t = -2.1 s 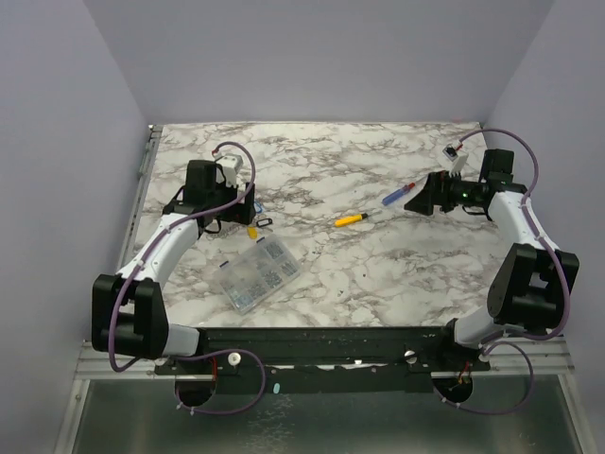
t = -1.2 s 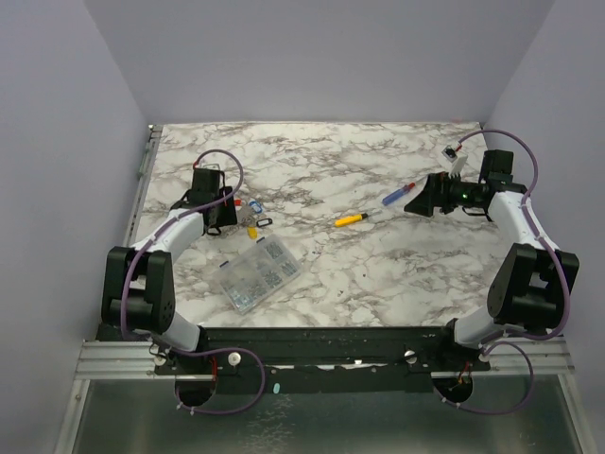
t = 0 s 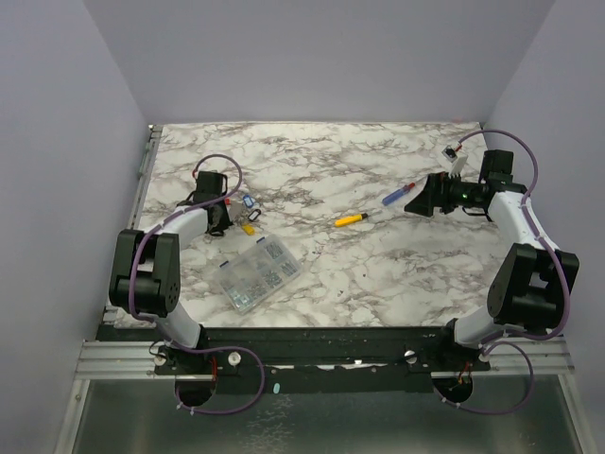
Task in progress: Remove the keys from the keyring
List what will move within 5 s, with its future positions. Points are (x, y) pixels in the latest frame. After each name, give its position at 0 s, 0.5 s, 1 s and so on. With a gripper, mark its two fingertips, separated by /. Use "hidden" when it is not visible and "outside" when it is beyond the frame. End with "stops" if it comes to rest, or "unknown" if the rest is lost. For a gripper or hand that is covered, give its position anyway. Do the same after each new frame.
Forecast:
red-handled metal keyring holder with tagged keys: (228, 213) (229, 209) (248, 206) (288, 203) (314, 228) (320, 229) (321, 223) (321, 213) (319, 212) (323, 193) (333, 196)
robot's left gripper: (221, 226)/(221, 226) (220, 203)/(220, 203) (242, 163)/(242, 163) (286, 166)/(286, 166) (323, 196)/(323, 197) (331, 196)/(331, 196) (329, 191)/(329, 191) (317, 182)/(317, 182) (313, 189)/(313, 190) (277, 163)/(297, 190) (314, 183)/(325, 219)
robot's right gripper: (406, 207)/(423, 202) (405, 207)/(421, 202) (401, 200)/(411, 195) (389, 183)/(391, 172) (359, 194)/(350, 193) (329, 212)/(320, 214) (326, 220)/(319, 219) (328, 219)/(324, 219) (330, 212)/(329, 212) (334, 191)/(334, 191) (338, 198)/(339, 199)

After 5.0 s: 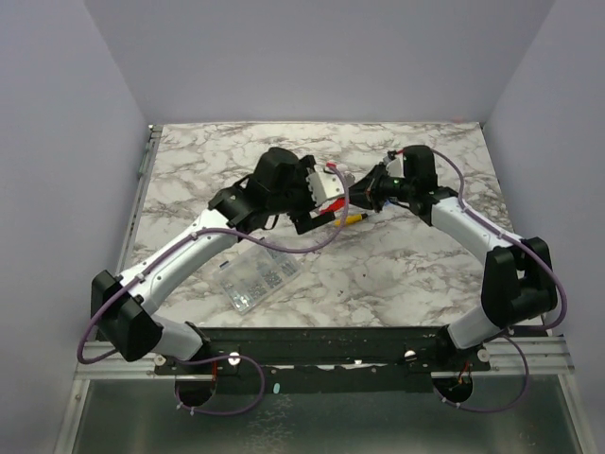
red-handled metal keyring holder with tagged keys: (331, 195) (364, 206) (353, 209) hidden hidden (341, 188) (349, 201) (354, 194) (358, 183) (361, 183) (364, 185)
robot's left gripper: (311, 182)/(323, 218) (330, 193)/(333, 220) (321, 208)/(321, 216) (323, 205)/(323, 206) (316, 189)/(316, 191) (324, 199)/(325, 200) (332, 206)/(332, 208) (339, 203)/(339, 204) (345, 190)/(345, 190) (347, 192)/(348, 192) (349, 193)/(350, 194)
robot's right gripper: (338, 196)/(339, 198) (339, 207)/(340, 209) (339, 207)/(340, 209) (356, 180)/(357, 202) (361, 167)/(368, 176) (373, 189)/(378, 170) (376, 233)/(373, 208) (372, 234)/(373, 215) (362, 231)/(364, 212) (354, 224)/(357, 205) (352, 218)/(355, 207)

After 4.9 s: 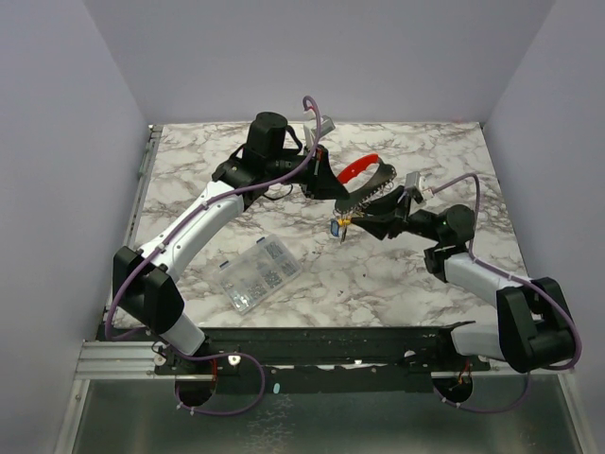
red-handled metal keyring holder with tagged keys: (364, 185) (363, 185) (343, 186) (339, 191) (340, 201) (337, 201) (347, 215) (341, 234) (340, 237) (342, 233) (356, 216)
robot's left gripper: (349, 193)/(349, 194) (348, 193)/(348, 194) (329, 194)/(330, 194) (326, 202)/(327, 202) (327, 212)/(328, 212) (313, 220)/(323, 225) (300, 197)/(309, 215) (295, 204)/(294, 234) (313, 224)/(308, 248) (314, 214)/(311, 232) (293, 207)/(295, 231)
robot's right gripper: (352, 218)/(355, 205) (353, 214)/(354, 210) (352, 213)/(353, 211) (350, 206)/(350, 205) (351, 216)/(352, 214) (354, 195)/(354, 194) (361, 210)/(360, 208) (349, 221)/(349, 219) (345, 219)/(345, 217) (345, 211)/(345, 209) (358, 200)/(357, 198)

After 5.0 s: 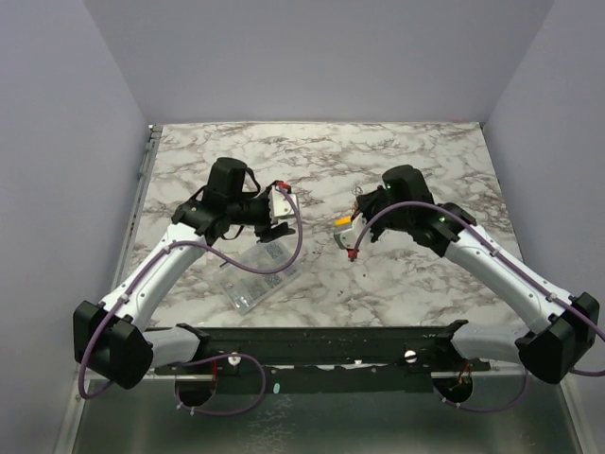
red-handled metal keyring holder with tagged keys: (356, 216) (344, 223) (327, 233) (316, 242) (319, 252) (317, 252) (320, 252) (321, 251) (321, 249) (323, 242) (325, 240)
robot's left gripper: (293, 207)/(295, 231) (293, 200)/(294, 228) (296, 208)/(295, 232) (301, 210)/(299, 227) (313, 230)/(309, 243) (318, 233)/(316, 242) (322, 235)/(321, 239) (321, 237)/(321, 237) (322, 230)/(321, 230) (323, 222)/(323, 223) (325, 218)/(325, 219)
robot's right gripper: (358, 200)/(357, 199) (347, 201)/(346, 200) (334, 209)/(333, 208) (324, 217)/(323, 216) (318, 222)/(318, 222) (318, 223)/(318, 223) (318, 224)/(318, 224) (321, 224)/(321, 224) (325, 225)/(325, 225) (329, 219)/(328, 219) (330, 218)/(330, 218)

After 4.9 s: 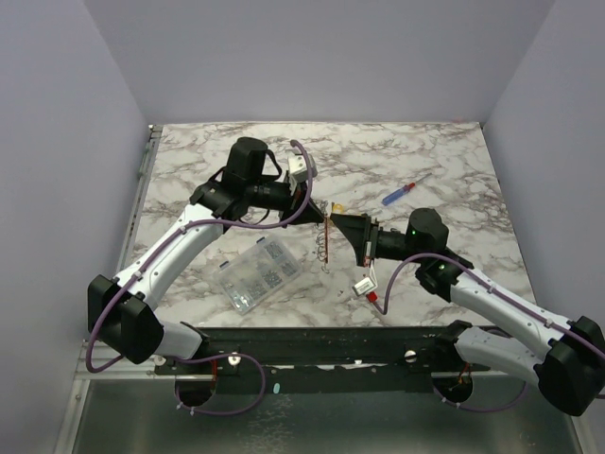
red-handled metal keyring holder with tagged keys: (324, 239) (328, 245) (329, 246) (334, 248) (337, 251) (338, 244) (340, 237) (341, 237) (334, 240) (330, 243) (330, 244)
robot's left gripper: (324, 218)/(324, 218) (328, 223)/(328, 223) (331, 227)/(331, 227) (334, 230)/(335, 231) (328, 208)/(333, 229) (323, 202)/(330, 225) (318, 198)/(328, 221) (305, 191)/(316, 212) (309, 210)/(313, 223) (321, 219)/(323, 233) (325, 225)/(326, 240)
robot's right gripper: (330, 218)/(330, 218) (329, 215)/(329, 215) (330, 213)/(330, 213) (334, 216)/(334, 215) (344, 222)/(343, 221) (354, 220)/(353, 219) (354, 219)/(353, 217) (350, 226)/(350, 225) (340, 229)/(340, 228) (331, 230)/(332, 229) (329, 232)/(329, 230)

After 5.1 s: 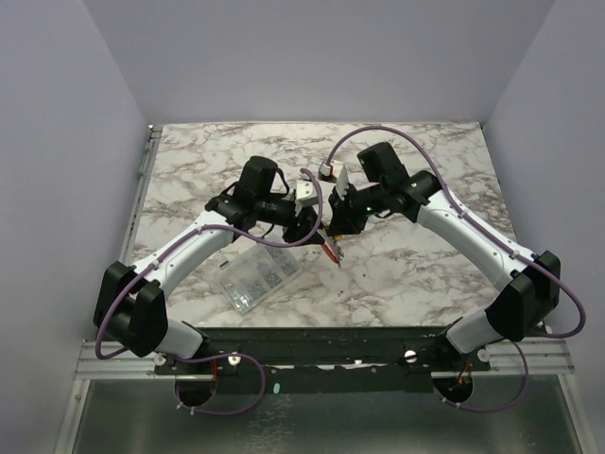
red-handled metal keyring holder with tagged keys: (330, 244) (329, 246) (328, 246) (327, 244) (338, 245) (332, 244) (334, 246) (336, 244) (334, 235) stops
robot's left gripper: (325, 227)/(326, 241) (327, 230)/(327, 239) (326, 230)/(327, 237) (325, 231)/(325, 231) (320, 223)/(320, 223) (329, 224)/(331, 236) (331, 224)/(334, 237) (333, 229)/(333, 229) (330, 226)/(330, 226) (329, 224)/(330, 227) (329, 218)/(333, 232)
robot's right gripper: (329, 231)/(329, 230) (328, 231)/(328, 230) (328, 231)/(329, 229) (331, 228)/(331, 227) (338, 228)/(339, 227) (335, 229)/(336, 227) (334, 230)/(334, 229) (334, 228)/(334, 227) (341, 223)/(342, 222) stops

